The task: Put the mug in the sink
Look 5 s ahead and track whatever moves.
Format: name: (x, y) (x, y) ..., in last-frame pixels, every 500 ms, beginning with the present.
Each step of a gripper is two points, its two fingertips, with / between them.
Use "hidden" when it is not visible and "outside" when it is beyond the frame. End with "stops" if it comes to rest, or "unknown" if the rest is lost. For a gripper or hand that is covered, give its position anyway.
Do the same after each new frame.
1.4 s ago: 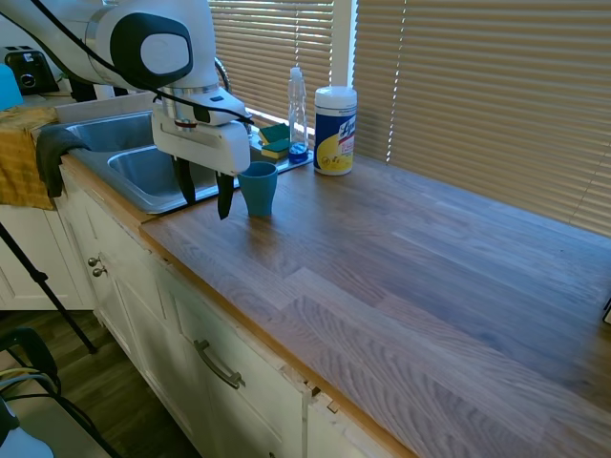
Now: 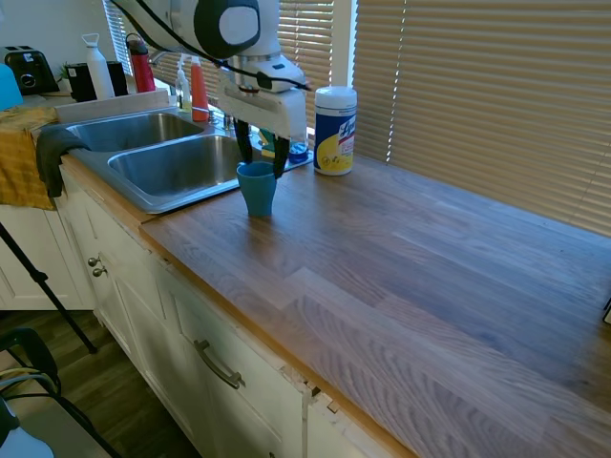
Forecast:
teal mug: (258, 189) (258, 189) (259, 189) (261, 188) (265, 187) (261, 176) (231, 146) (203, 130) (202, 146) (212, 171) (218, 187)
gripper: (281, 176)/(254, 163) (294, 194)/(269, 181) (297, 202)/(272, 188) (293, 199)/(276, 190) (286, 193)/(280, 190) (281, 187)/(280, 187) (245, 141)/(245, 141) (212, 132)/(211, 132) (214, 145)/(213, 145) (226, 177)/(226, 177) (232, 194)/(232, 194)

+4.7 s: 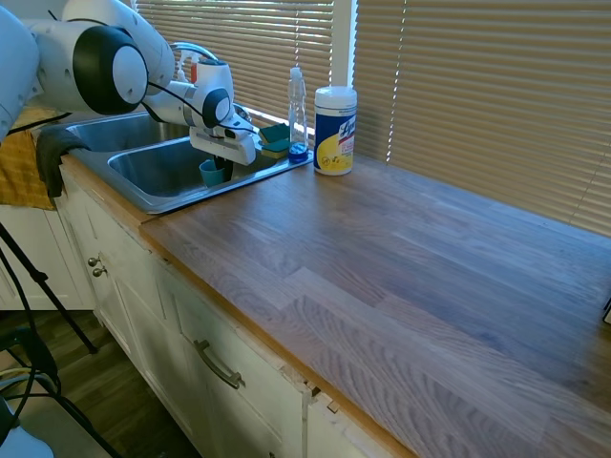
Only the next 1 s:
teal mug: (215, 178) (220, 192) hidden
gripper: (228, 183)/(227, 183) (232, 196)/(232, 196) (236, 197)/(231, 194)

